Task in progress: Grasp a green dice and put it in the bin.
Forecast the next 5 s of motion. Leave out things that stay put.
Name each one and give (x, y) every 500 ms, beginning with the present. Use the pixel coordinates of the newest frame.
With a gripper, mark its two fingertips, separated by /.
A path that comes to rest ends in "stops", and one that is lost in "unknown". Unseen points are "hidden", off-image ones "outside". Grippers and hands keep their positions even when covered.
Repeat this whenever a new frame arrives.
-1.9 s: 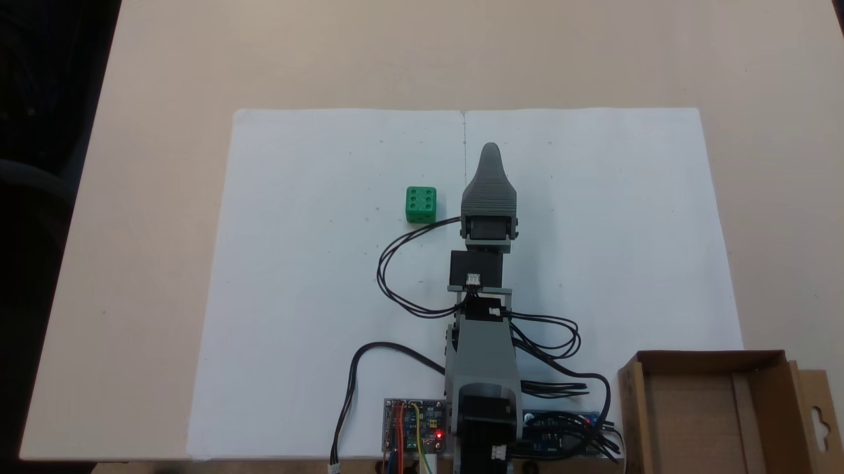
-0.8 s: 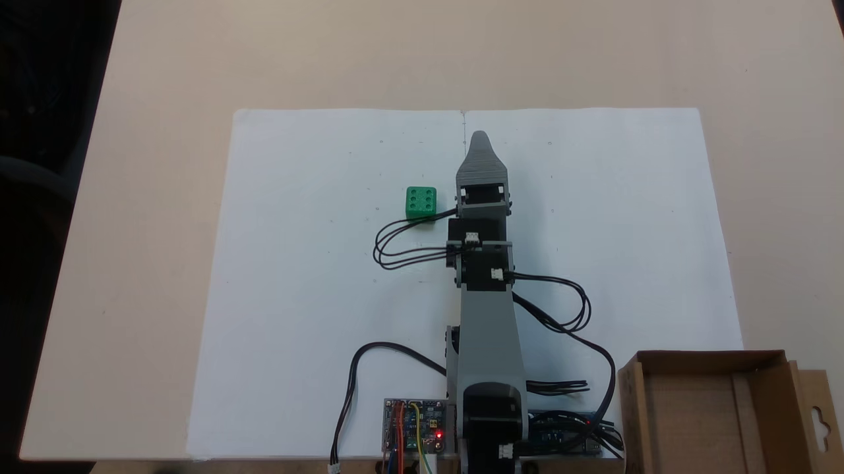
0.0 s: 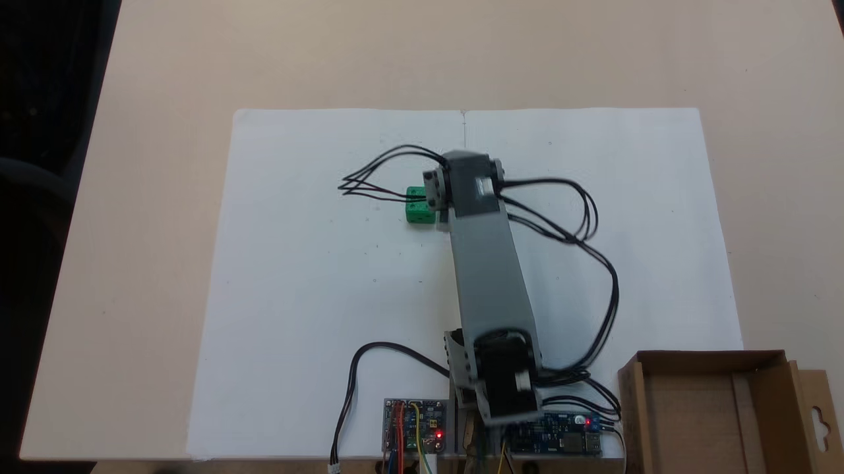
gripper: (457, 167)/(452, 213) (430, 177)/(425, 219) (430, 182)/(422, 221) (425, 175)/(417, 212) (425, 182)/(418, 218) (424, 189)/(417, 224) (422, 191)/(416, 224) (423, 194)/(418, 220) (426, 194)/(421, 218) (434, 192)/(428, 210) (587, 137)/(568, 154)

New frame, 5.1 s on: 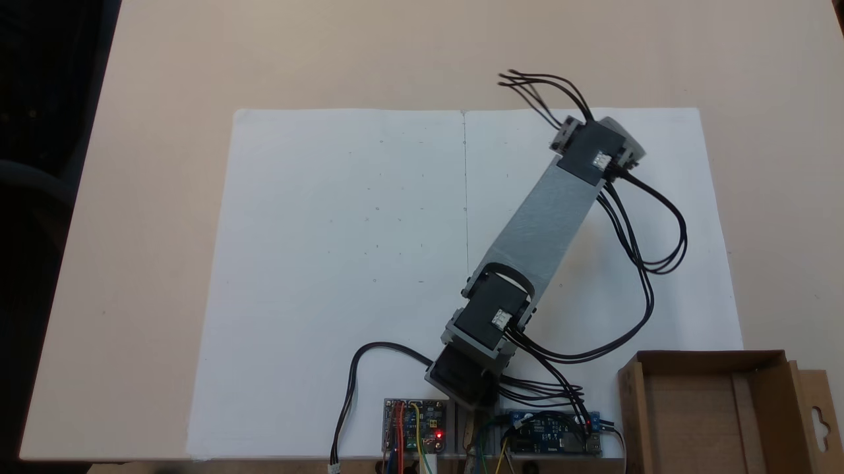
gripper: (617, 145)/(597, 162) (762, 246)/(734, 258) (748, 368)/(719, 375) (760, 401)/(732, 406) (793, 396)/(737, 406) (797, 229)/(743, 258) (631, 63)/(601, 112) (504, 81)/(492, 134) (478, 166)/(474, 210) (476, 198)/(472, 237) (479, 176)/(475, 209)

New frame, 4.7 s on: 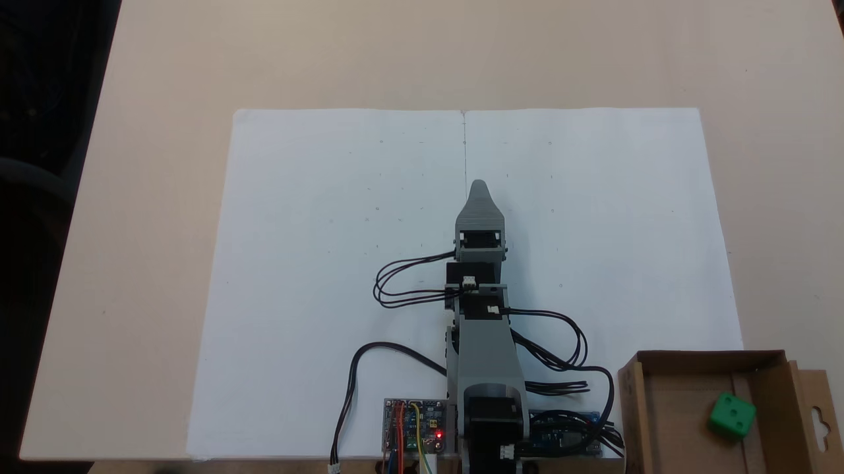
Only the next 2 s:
gripper: (477, 191)/(473, 227) (479, 168)/(475, 198) (482, 156)/(478, 179) (486, 154)/(481, 166) (486, 155)/(481, 165)

